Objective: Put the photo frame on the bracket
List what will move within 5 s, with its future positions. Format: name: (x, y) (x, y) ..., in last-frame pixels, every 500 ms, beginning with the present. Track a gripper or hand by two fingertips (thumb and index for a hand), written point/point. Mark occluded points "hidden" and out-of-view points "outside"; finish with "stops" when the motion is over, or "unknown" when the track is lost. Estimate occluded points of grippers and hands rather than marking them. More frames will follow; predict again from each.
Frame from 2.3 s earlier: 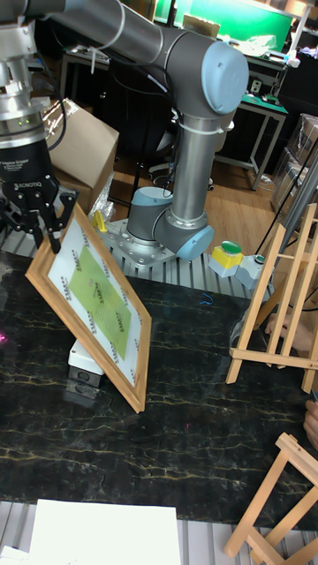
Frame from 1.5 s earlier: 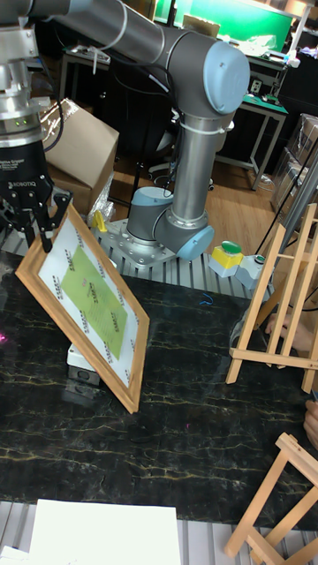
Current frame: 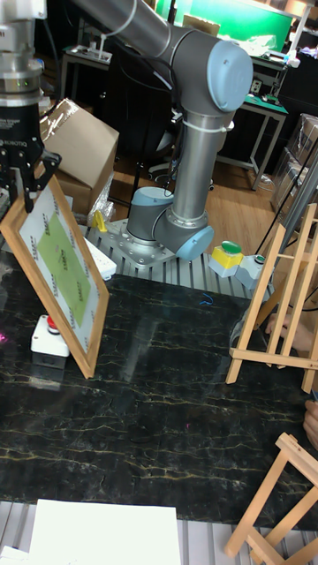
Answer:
wooden photo frame: (60, 266) (54, 260) (49, 254) (43, 249) (42, 251) (41, 252) (43, 253) (47, 253) (51, 254) (55, 253) (61, 254)
white box with red button: (51, 341) (44, 338) (38, 336) (31, 334) (31, 334) (31, 334) (30, 334) (31, 334) (30, 334) (28, 335) (27, 336)
black two-finger gripper: (14, 207)/(29, 211) (11, 201)/(26, 205) (7, 195)/(22, 199) (3, 189)/(18, 193) (3, 192)/(18, 195) (2, 194)/(17, 198) (4, 195)/(19, 199) (8, 197)/(23, 201) (13, 196)/(28, 200) (29, 186)/(44, 190) (45, 178)/(60, 184)

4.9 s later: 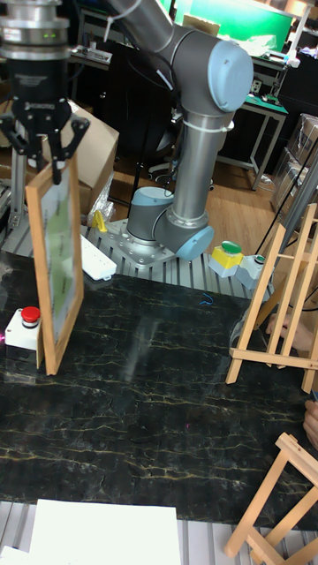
wooden photo frame: (58, 253) (71, 257) (71, 259) (69, 260) (65, 261) (59, 261) (55, 262) (51, 262) (51, 262) (57, 259) (63, 256)
black two-finger gripper: (42, 178)/(57, 183) (58, 181)/(74, 187) (58, 185)/(74, 189) (54, 187)/(70, 191) (49, 189)/(65, 192) (44, 189)/(60, 193) (38, 190)/(55, 193) (34, 191)/(51, 194) (33, 191)/(51, 194) (39, 188)/(57, 190) (45, 184)/(64, 187)
hand (person's right) on the left: (277, 335)/(267, 332) (277, 335)/(267, 332) (275, 333)/(264, 330) (273, 331)/(262, 328) stops

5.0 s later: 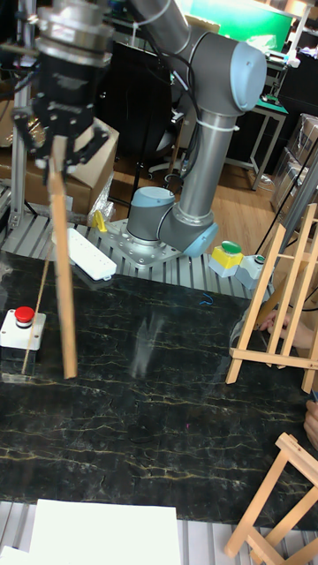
wooden photo frame: (63, 256) (76, 248) (94, 237) (107, 230) (105, 233) (103, 236) (112, 241) (125, 245) (143, 249) (156, 251) (162, 252)
wooden easel: (287, 304) (287, 304) (287, 304) (287, 304) (287, 304) (287, 304) (287, 304) (281, 301) (254, 284) (237, 274) (237, 274)
black two-finger gripper: (45, 184)/(64, 187) (60, 176)/(78, 179) (79, 166)/(97, 169) (94, 157)/(111, 161) (92, 157)/(109, 162) (91, 157)/(107, 163) (98, 158)/(114, 164) (109, 159)/(124, 166) (125, 160)/(139, 168) (138, 161)/(151, 169) (145, 161)/(159, 169)
hand (person's right) on the left: (271, 330)/(260, 328) (271, 330)/(260, 328) (271, 330)/(260, 328) (271, 330)/(260, 328) (271, 330)/(260, 328) (271, 330)/(260, 328) (280, 339)/(270, 335) (284, 345)/(275, 339) (266, 333)/(250, 324) (258, 327)/(238, 317) (265, 332)/(248, 322)

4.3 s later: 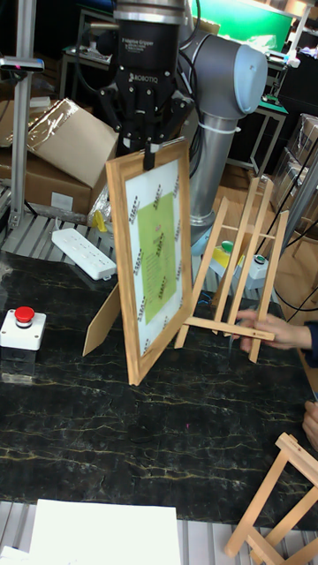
wooden photo frame: (153, 251) (159, 252) (166, 253) (172, 253) (171, 252) (169, 252) (169, 252) (169, 252) (168, 252) (164, 249) (153, 243)
black two-finger gripper: (135, 161)/(149, 169) (142, 161)/(156, 169) (150, 161)/(163, 169) (158, 161)/(170, 170) (157, 161)/(170, 169) (157, 161)/(169, 169) (157, 161)/(170, 169) (157, 162)/(170, 170) (156, 162)/(169, 170) (153, 160)/(167, 168) (144, 157)/(158, 163)
hand (person's right) on the left: (255, 325)/(235, 315) (262, 330)/(244, 320) (269, 335)/(254, 325) (276, 340)/(263, 330) stops

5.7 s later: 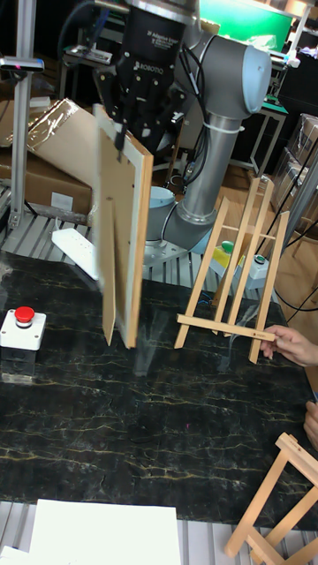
wooden photo frame: (121, 227) (106, 212) (91, 203) (77, 196) (66, 194) (66, 199) (67, 203) (64, 203) (61, 203) (65, 202) (68, 201)
wooden easel: (238, 275) (238, 275) (246, 290) (258, 309) (265, 323) (268, 326) (265, 327) (260, 329) (255, 331) (248, 333) (241, 336)
black two-finger gripper: (119, 148)/(135, 149) (112, 142)/(126, 141) (108, 136)/(121, 134) (106, 129)/(115, 126) (103, 126)/(109, 123) (109, 127)/(109, 122) (114, 128)/(108, 122) (114, 127)/(105, 121) (113, 127)/(103, 121) (117, 128)/(107, 121) (121, 128)/(110, 122)
hand (person's right) on the left: (276, 340)/(263, 330) (276, 340)/(263, 330) (282, 355)/(261, 342) (291, 374)/(257, 357) (288, 365)/(267, 361) (291, 361)/(270, 369) (287, 351)/(268, 358) (274, 333)/(267, 332) (263, 319)/(266, 312) (258, 331)/(253, 326) (253, 344)/(240, 340)
hand (person's left) on the right: (316, 405)/(307, 404) (316, 405)/(307, 404) (316, 405)/(306, 404) (316, 406)/(306, 404) (316, 406)/(306, 404) (316, 406)/(306, 404) (316, 405)/(302, 403) (314, 405)/(297, 402) (313, 405)/(293, 401) (313, 405)/(297, 402) (314, 405)/(302, 404)

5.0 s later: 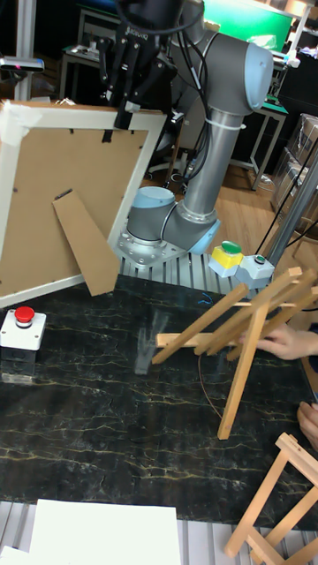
wooden photo frame: (68, 201) (81, 201) (94, 201) (99, 201) (110, 201) (134, 203) (159, 205) (177, 209) (183, 212) (189, 211) (195, 210)
wooden easel: (241, 336) (237, 333) (234, 329) stops
black two-finger gripper: (121, 128)/(110, 122) (127, 130)/(122, 124) (133, 132)/(133, 126) (134, 132)/(137, 127) (144, 134)/(148, 129) (173, 137)/(174, 132) (201, 141)/(200, 135) (222, 145)/(219, 139) (230, 148)/(225, 141) (236, 148)/(230, 141) (242, 148)/(236, 141)
hand (person's right) on the left: (253, 344)/(240, 340) (265, 352)/(255, 351) (277, 361)/(269, 362) (281, 364)/(275, 366) stops

